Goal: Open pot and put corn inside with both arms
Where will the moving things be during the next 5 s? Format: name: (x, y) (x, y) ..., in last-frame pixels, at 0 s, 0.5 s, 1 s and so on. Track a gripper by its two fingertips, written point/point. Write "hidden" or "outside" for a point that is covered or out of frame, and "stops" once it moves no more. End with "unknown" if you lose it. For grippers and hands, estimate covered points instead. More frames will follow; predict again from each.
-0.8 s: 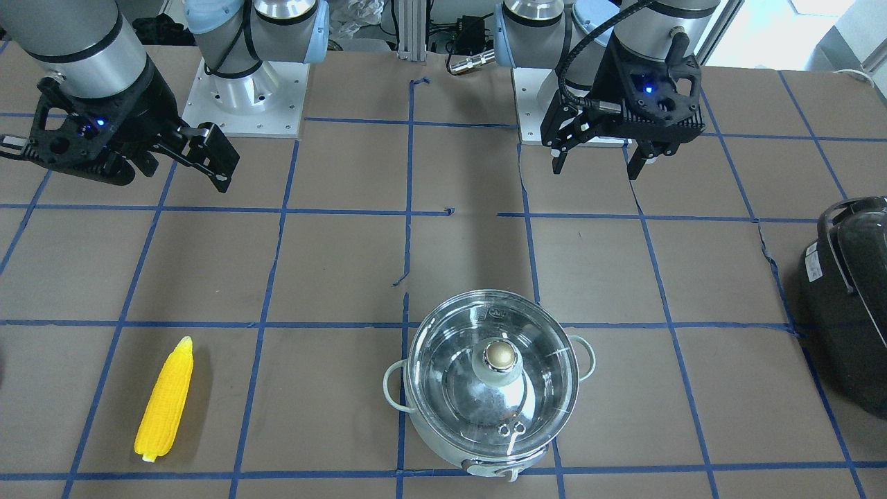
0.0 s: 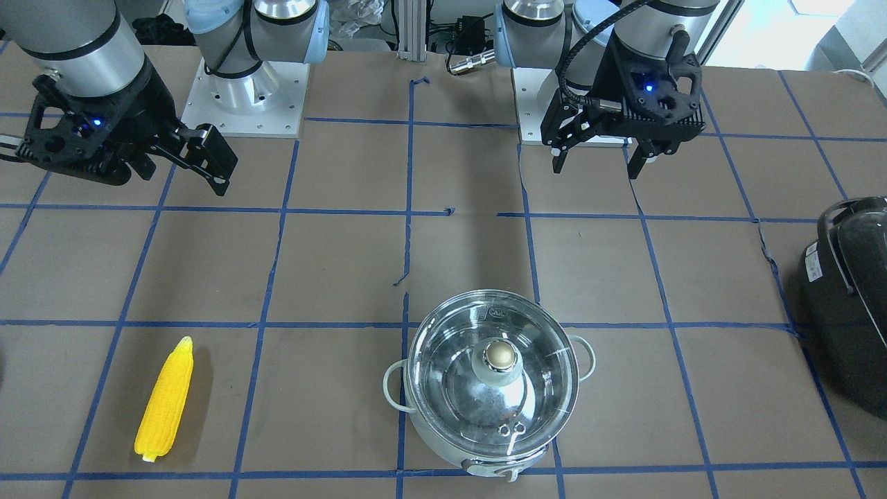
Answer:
robot's left gripper: (626, 175)/(558, 170) (627, 175)/(558, 170) (626, 176)/(557, 171) (628, 176)/(559, 171) (631, 177)/(562, 172) (631, 176)/(562, 172) (629, 176)/(560, 172) (632, 203)/(564, 202) (620, 294)/(551, 302) (552, 366)/(486, 371) (535, 367)/(475, 371)
robot's right gripper: (221, 188)/(154, 174) (221, 188)/(153, 174) (222, 189)/(154, 175) (222, 188)/(155, 174) (223, 184)/(155, 171) (225, 183)/(158, 171) (223, 188)/(156, 176) (217, 235)/(150, 222) (193, 309)/(129, 296) (177, 381)/(120, 368) (192, 411)/(139, 399)

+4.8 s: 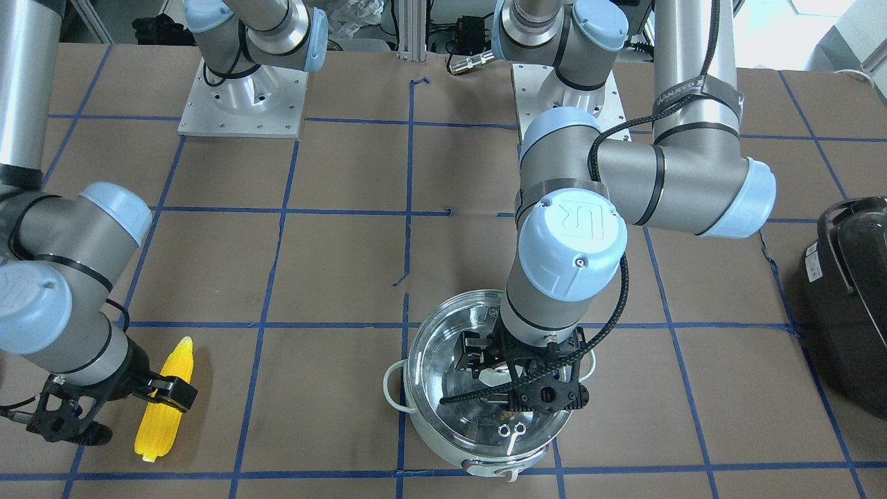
yellow corn cob: (165, 399) (164, 399) (181, 394) (237, 379) (293, 363) (345, 359) (393, 367) (441, 376) (471, 381) stops
glass pot lid with knob: (493, 371) (493, 369) (509, 362) (558, 343) (607, 324) (637, 318) (647, 325) (656, 331) (662, 336) stops
robot's left gripper: (540, 369)/(477, 372) (524, 367)/(478, 369) (515, 362)/(481, 363) (566, 329)/(529, 331) (659, 310)/(623, 309) (705, 327)/(673, 326) (698, 333)/(671, 333) (686, 332)/(660, 332) (686, 334)/(659, 334) (712, 324)/(661, 324) (715, 278)/(653, 279)
robot's right gripper: (185, 405)/(131, 392) (198, 412)/(148, 400) (177, 405)/(150, 400) (203, 375)/(171, 372) (335, 348)/(309, 346) (455, 353)/(430, 352) (494, 364)/(470, 363) (520, 363)/(456, 365) (487, 328)/(419, 331) (387, 271)/(314, 266) (282, 191)/(207, 188)

